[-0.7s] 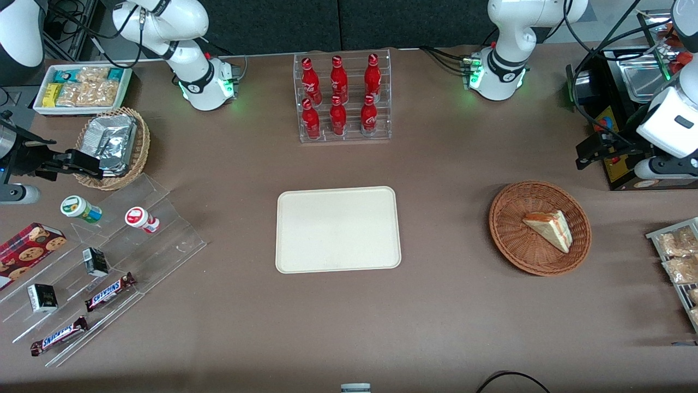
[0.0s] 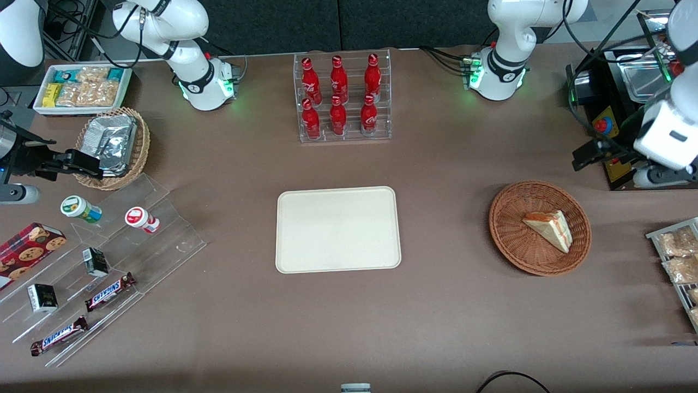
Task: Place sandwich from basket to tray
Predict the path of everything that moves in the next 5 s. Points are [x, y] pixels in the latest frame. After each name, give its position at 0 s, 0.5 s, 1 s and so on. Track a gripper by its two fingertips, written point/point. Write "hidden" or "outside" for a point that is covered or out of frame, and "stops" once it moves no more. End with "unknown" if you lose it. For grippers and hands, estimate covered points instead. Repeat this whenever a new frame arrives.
triangular sandwich: [551, 229] [551, 229] [551, 229] [551, 229] [546, 229] [536, 228] [497, 226] [422, 220] [362, 218] [346, 228] [341, 233]
gripper: [577, 167]/[618, 160] [556, 211]/[582, 187] [558, 222]/[576, 198] [546, 227]/[562, 204] [542, 232]/[553, 215] [546, 228]/[549, 222] [489, 209]/[494, 205] [403, 186]/[409, 183] [352, 198]/[357, 198] [337, 215]/[342, 214] [340, 221]/[345, 220]

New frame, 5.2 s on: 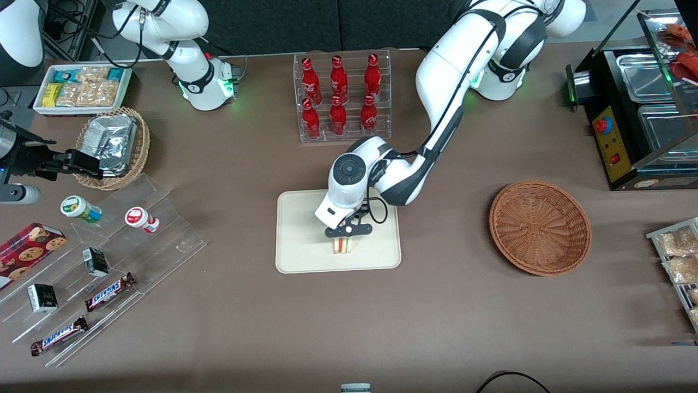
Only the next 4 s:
gripper: [338, 221]/[348, 220] [329, 221]/[358, 217] [372, 226]/[405, 220] [446, 222]/[481, 219] [533, 208]/[570, 207] [559, 191]/[599, 188] [572, 175]/[613, 171] [584, 157]/[629, 154] [587, 154]/[632, 152]

